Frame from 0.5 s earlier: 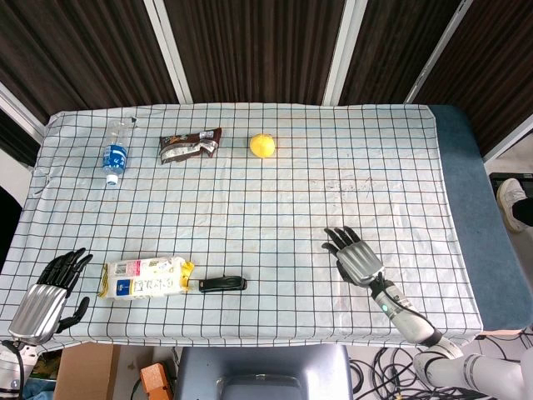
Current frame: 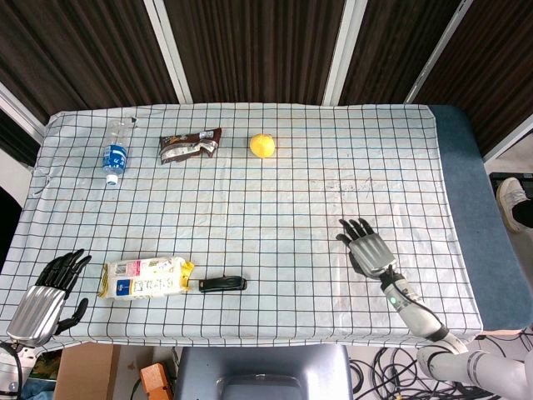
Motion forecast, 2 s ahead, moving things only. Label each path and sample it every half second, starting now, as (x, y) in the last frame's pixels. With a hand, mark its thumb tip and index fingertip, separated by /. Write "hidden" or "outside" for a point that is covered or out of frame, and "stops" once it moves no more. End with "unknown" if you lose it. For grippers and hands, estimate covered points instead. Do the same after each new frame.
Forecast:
right robot hand: (350, 252)/(337, 238) (367, 245)/(356, 232) (364, 244)/(351, 231) (365, 250)/(352, 236) (369, 255)/(356, 241)

